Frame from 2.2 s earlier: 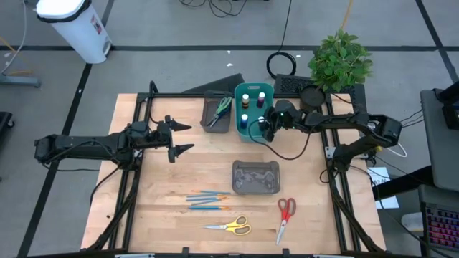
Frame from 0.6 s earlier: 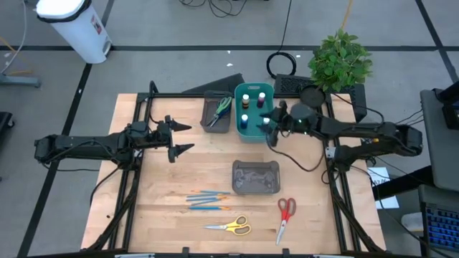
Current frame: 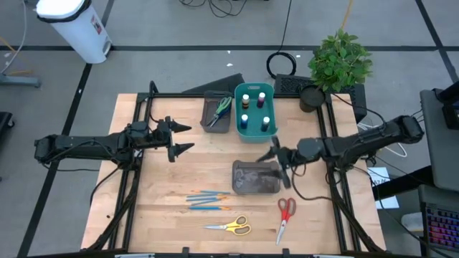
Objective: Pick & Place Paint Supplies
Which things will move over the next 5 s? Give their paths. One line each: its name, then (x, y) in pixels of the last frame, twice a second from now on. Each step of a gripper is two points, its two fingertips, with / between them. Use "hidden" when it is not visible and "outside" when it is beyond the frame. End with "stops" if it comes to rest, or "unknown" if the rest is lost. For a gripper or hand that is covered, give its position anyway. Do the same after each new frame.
red-handled scissors: (285, 217) (285, 217) (285, 217) (285, 217) (285, 217) (286, 218) (291, 217) (292, 215) (291, 210) (280, 192) (265, 155)
robot's right gripper: (259, 173)/(256, 162) (279, 210)/(274, 201) (295, 197)/(299, 192) (293, 202)/(295, 195) (291, 202)/(292, 195) (292, 200)/(292, 194) (294, 198)/(294, 197) (293, 195)/(293, 194) (290, 190)/(290, 190) (280, 170)/(280, 169) (273, 138)/(273, 138)

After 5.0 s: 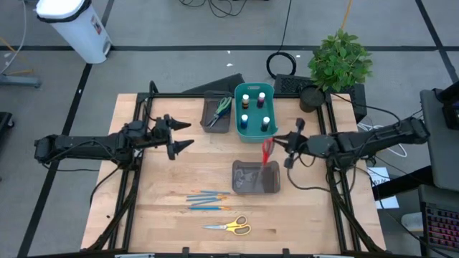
red-handled scissors: (265, 155) (251, 142) (249, 135) (250, 133) (250, 133) (250, 133) (250, 133) (249, 131) (248, 131) (247, 131) (241, 127)
robot's left gripper: (192, 125)/(194, 140) (187, 115)/(193, 126) (200, 119)/(204, 130) (225, 128)/(230, 143) (238, 137)/(244, 153) (241, 131)/(247, 147) (244, 125)/(251, 141) (246, 127)/(249, 134) (248, 130)/(248, 130) (247, 127)/(250, 133) (247, 134)/(248, 136)
robot's right gripper: (273, 138)/(273, 138) (259, 129)/(260, 128) (261, 121)/(262, 121) (261, 122)/(261, 121) (261, 122)/(261, 121) stops

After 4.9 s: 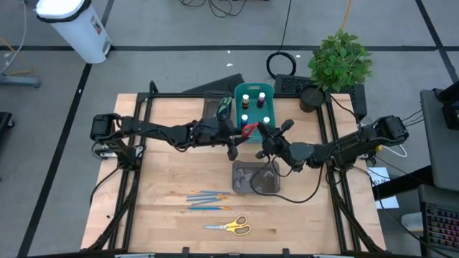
red-handled scissors: (245, 133) (230, 113) (223, 103) (221, 100) (223, 103) (222, 104) (221, 105) stops
robot's left gripper: (247, 132)/(249, 137) (231, 117)/(232, 118) (219, 99)/(220, 100) (219, 99)/(220, 100) (221, 103)/(222, 104) (220, 106)/(222, 107) (218, 105)/(222, 108) (216, 101)/(225, 107) (217, 108)/(224, 119) (205, 173)/(202, 185) (194, 182)/(192, 194)

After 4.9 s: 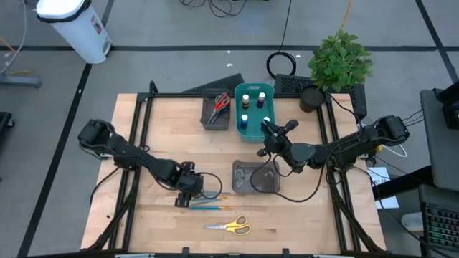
blue paintbrush: (211, 192) (211, 192) (211, 190) (210, 187) (213, 175) (229, 167) (248, 171) (255, 179) stops
robot's left gripper: (194, 182)/(192, 194) (193, 184)/(192, 194) (192, 188)/(192, 189) (191, 187)/(191, 187) (198, 177)/(198, 177) (223, 164)/(223, 164) (241, 177)/(241, 177) (240, 176)/(240, 177) (241, 174)/(241, 175) (233, 164)/(233, 172) (220, 175)/(219, 185)
robot's right gripper: (262, 122)/(264, 120) (261, 123)/(263, 121) (261, 123)/(263, 121) (261, 124)/(263, 122) (267, 127)/(269, 124) (274, 129)/(276, 127) (287, 122)/(290, 121) stops

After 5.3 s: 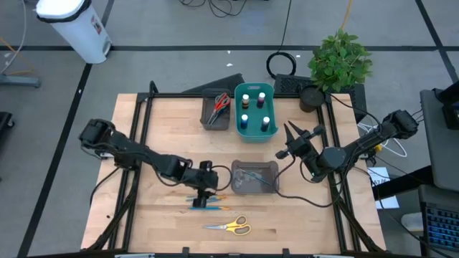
blue paintbrush: (205, 195) (205, 195) (202, 193) (200, 189) stops
robot's left gripper: (217, 185)/(216, 194) (224, 187)/(222, 195) (223, 184)/(223, 193) (223, 186)/(223, 194) (224, 191)/(224, 194) (224, 189)/(224, 193) (222, 190)/(222, 190) (227, 185)/(227, 185) (236, 179)/(236, 179) (255, 173)/(255, 173) (267, 179)/(267, 179)

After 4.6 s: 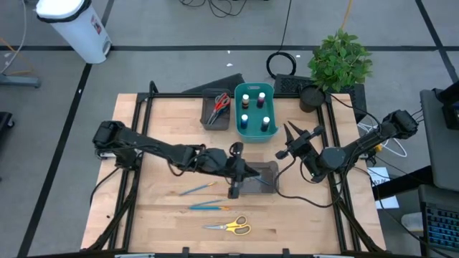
robot's left gripper: (259, 173)/(259, 173) (268, 179)/(268, 179) (268, 179)/(268, 179) (268, 177)/(268, 178) (267, 177)/(267, 179) (264, 169)/(264, 178) (231, 166)/(232, 175) (213, 177)/(215, 185) (216, 178)/(218, 186) (213, 179)/(214, 183) (214, 181)/(214, 182)

